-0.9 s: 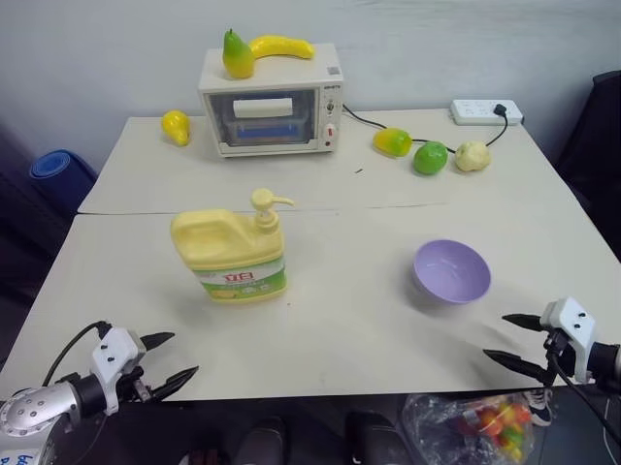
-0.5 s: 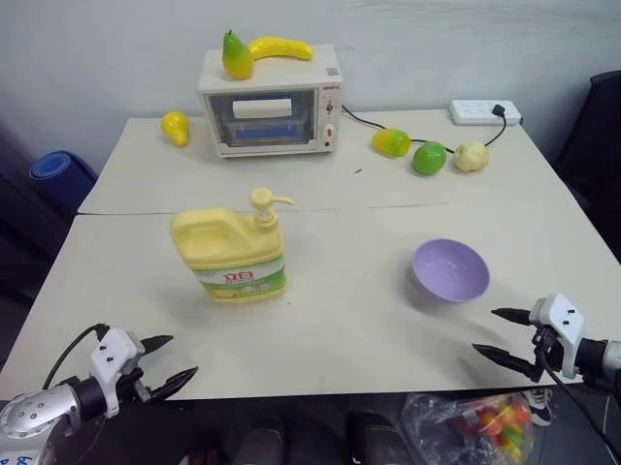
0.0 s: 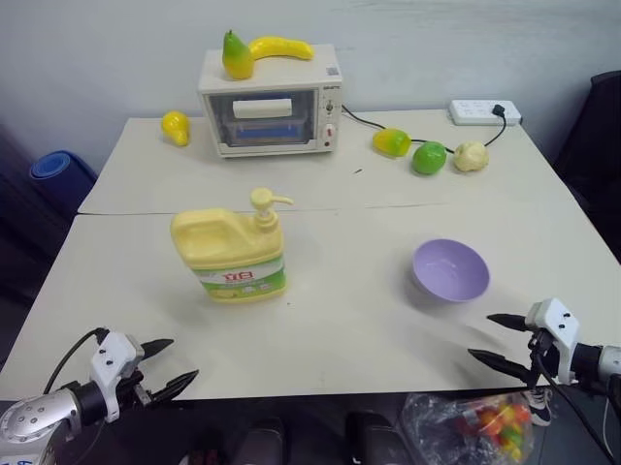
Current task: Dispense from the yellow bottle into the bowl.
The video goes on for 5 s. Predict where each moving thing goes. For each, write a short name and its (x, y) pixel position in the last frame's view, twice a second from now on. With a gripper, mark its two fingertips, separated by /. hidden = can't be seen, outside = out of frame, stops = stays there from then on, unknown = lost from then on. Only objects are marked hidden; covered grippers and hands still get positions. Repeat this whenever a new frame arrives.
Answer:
purple bowl: (450, 272) (450, 272) (450, 272) (450, 272) (453, 268) (439, 262) (385, 239) (336, 219) (316, 200) (306, 191) (309, 188)
yellow pump bottle: (233, 252) (233, 252) (232, 252) (231, 252) (230, 252) (230, 252) (228, 252) (224, 250) (217, 250) (214, 251) (212, 252)
left gripper: (175, 341)/(200, 370) (196, 336)/(216, 376) (216, 310)/(230, 358) (235, 282)/(244, 340) (245, 269)/(252, 331) (235, 244)/(244, 303) (217, 159)/(229, 223) (233, 133)/(239, 188) (256, 139)/(257, 167) (258, 157)/(259, 166) (264, 168)/(264, 174)
right gripper: (486, 317)/(467, 350) (474, 308)/(458, 344) (457, 302)/(445, 329) (440, 297)/(432, 313) (435, 289)/(429, 297) (432, 285)/(423, 295) (390, 270)/(386, 281) (350, 247)/(347, 260) (332, 227)/(330, 243) (324, 219)/(323, 235) (325, 217)/(324, 233)

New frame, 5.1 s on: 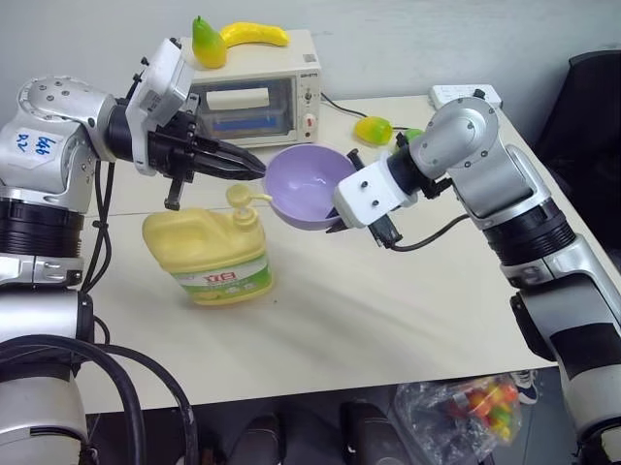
purple bowl: (310, 187) (311, 203) (306, 205) (301, 201) (300, 201) (300, 201) (300, 201) (300, 201) (300, 201) (314, 207) (380, 234)
left gripper: (266, 170)/(265, 175) (256, 171)/(255, 176) (249, 188)/(247, 194) (245, 187)/(244, 193) (246, 188)/(244, 194) (245, 193)/(243, 200) (242, 192)/(240, 199) (241, 177)/(240, 183) (235, 149)/(235, 156) (228, 142)/(228, 148) (210, 182)/(210, 189)
right gripper: (326, 217)/(325, 232) (330, 232)/(329, 248) (324, 235)/(324, 250) (320, 232)/(320, 247) (319, 232)/(319, 247) (319, 232)/(319, 247) (319, 232)/(319, 247) (319, 232)/(319, 247) (319, 232)/(318, 248) (332, 235)/(330, 251) (388, 255)/(381, 271)

